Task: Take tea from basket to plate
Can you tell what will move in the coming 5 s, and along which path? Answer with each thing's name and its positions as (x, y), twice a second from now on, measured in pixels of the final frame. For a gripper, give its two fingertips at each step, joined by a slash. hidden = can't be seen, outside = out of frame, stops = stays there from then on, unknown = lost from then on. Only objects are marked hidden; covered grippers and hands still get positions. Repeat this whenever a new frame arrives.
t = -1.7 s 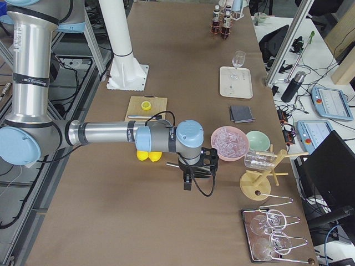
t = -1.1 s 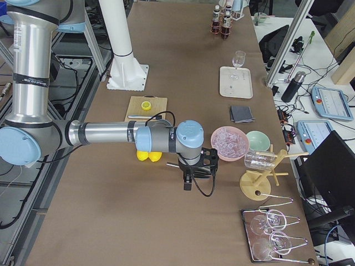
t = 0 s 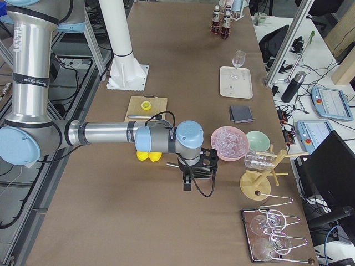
tea bottle: (226, 25) (226, 24) (226, 22) (223, 32) (219, 43) (214, 54) (204, 67) (200, 73) stops
copper wire basket: (221, 24) (221, 23) (220, 21) (216, 29) (212, 40) (206, 50) (196, 63) (192, 68) stops
tea bottle: (216, 20) (216, 18) (216, 16) (212, 24) (207, 35) (201, 45) (192, 58) (187, 63) stops
tea bottle: (227, 18) (227, 16) (226, 14) (223, 22) (219, 31) (215, 41) (206, 52) (201, 58) (201, 58) (200, 59) hidden
robot's left gripper: outside outside outside outside (225, 4)/(222, 4) (215, 23)/(212, 23) (204, 37)/(201, 38) (200, 43)/(196, 44) stops
robot's right gripper: (188, 167)/(187, 187) (188, 167)/(187, 187) (188, 167)/(187, 187) (188, 168)/(187, 187) (189, 168)/(188, 187) (189, 168)/(188, 188) (189, 167)/(189, 187) (190, 163)/(191, 182) (203, 147)/(206, 164) (212, 121)/(218, 135) (219, 98)/(226, 110)

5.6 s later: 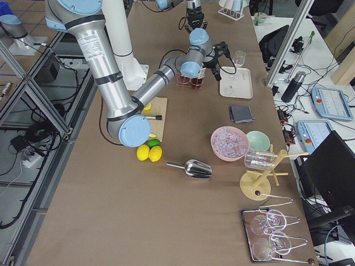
tea bottle: (200, 74) (200, 74) (200, 74) (200, 74) (200, 74) (200, 72) (200, 71) (200, 70) (200, 68) (205, 64) (211, 60)
robot's right gripper: (214, 69)/(220, 80) (203, 61)/(209, 72) (198, 62)/(204, 71) (197, 60)/(204, 67) (200, 61)/(208, 67) (202, 59)/(210, 65) (202, 59)/(210, 65) (201, 59)/(206, 63) (203, 58)/(206, 61) (208, 54)/(211, 57) (212, 43)/(216, 46)

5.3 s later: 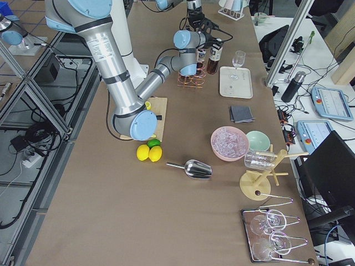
tea bottle: (215, 58) (227, 64) (238, 70) (249, 75) (246, 73) (241, 75) (236, 79) (235, 80) stops
copper wire basket: (192, 70) (197, 63) (201, 57) (207, 50) (221, 33) (217, 21) (219, 16) (215, 17) (216, 18) (219, 19) (220, 20)
tea bottle: hidden hidden hidden (202, 47) (215, 31) (212, 17) (215, 12) (211, 12) (212, 13) (215, 15) (216, 16)
tea bottle: (200, 59) (205, 53) (210, 48) (215, 42) (227, 26) (224, 14) (226, 10) (221, 11) (222, 12) (225, 13) (226, 15)
robot's left gripper: (200, 43)/(197, 44) (201, 43)/(197, 44) (206, 36)/(202, 37) (215, 23)/(212, 24) (225, 6)/(221, 7) outside outside outside outside stops
robot's right gripper: (219, 41)/(223, 44) (234, 53)/(238, 55) (247, 64)/(251, 67) (255, 60)/(259, 63) (251, 57)/(255, 60) (245, 60)/(248, 63) (242, 63)/(245, 66) (240, 64)/(244, 68) (237, 61)/(245, 69) (229, 58)/(237, 66) (216, 80)/(222, 90)

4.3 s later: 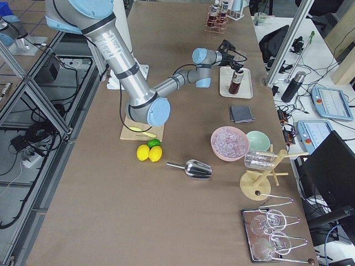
robot's right gripper: (234, 58)/(243, 67) (220, 65)/(227, 75) (215, 101)/(219, 112) (193, 147)/(195, 163) (171, 175)/(170, 196) (174, 173)/(173, 193) (176, 170)/(174, 190) (175, 171)/(173, 191) (175, 173)/(173, 193) stops

